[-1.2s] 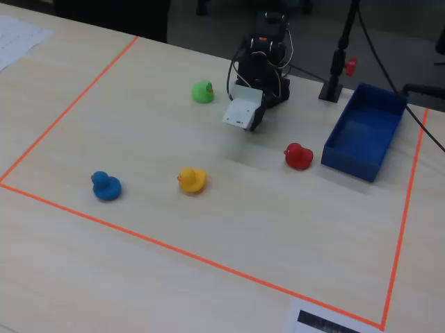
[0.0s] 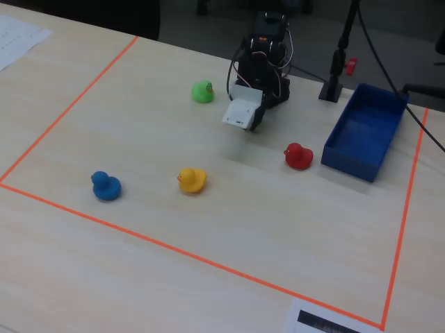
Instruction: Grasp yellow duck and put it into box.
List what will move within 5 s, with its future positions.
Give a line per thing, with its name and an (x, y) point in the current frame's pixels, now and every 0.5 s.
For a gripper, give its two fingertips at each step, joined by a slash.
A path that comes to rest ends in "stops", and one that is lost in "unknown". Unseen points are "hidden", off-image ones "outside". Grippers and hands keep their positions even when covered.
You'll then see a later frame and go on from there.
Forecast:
yellow rubber duck: (193, 180) (193, 180) (193, 180) (193, 180) (193, 180) (193, 180) (193, 180) (196, 176) (215, 152) (234, 129) (295, 114)
gripper: (247, 130)/(248, 131) (247, 130)/(248, 131) (247, 130)/(248, 131) (240, 135)/(240, 135) (221, 131)/(223, 131) (177, 165)/(187, 171) (172, 173)/(181, 182) (184, 177)/(194, 186) (177, 173)/(179, 175) (223, 131)/(226, 133) (301, 91)/(304, 91)

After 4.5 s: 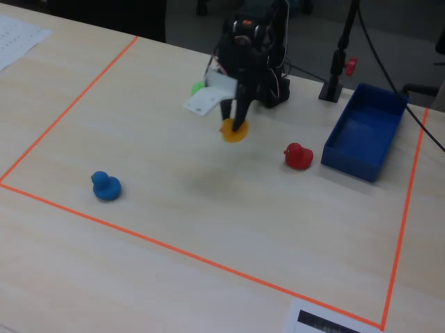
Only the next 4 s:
yellow rubber duck: (234, 129) (295, 114) (356, 99) (379, 120) (362, 128) (348, 135) stops
gripper: (223, 131)/(226, 133) (301, 91)/(304, 91) (354, 95)/(358, 95) (375, 122)/(379, 122) (368, 123)/(391, 123) (287, 116)/(287, 116) (244, 126)/(244, 126) (246, 128)/(246, 128) (246, 129)/(246, 129)

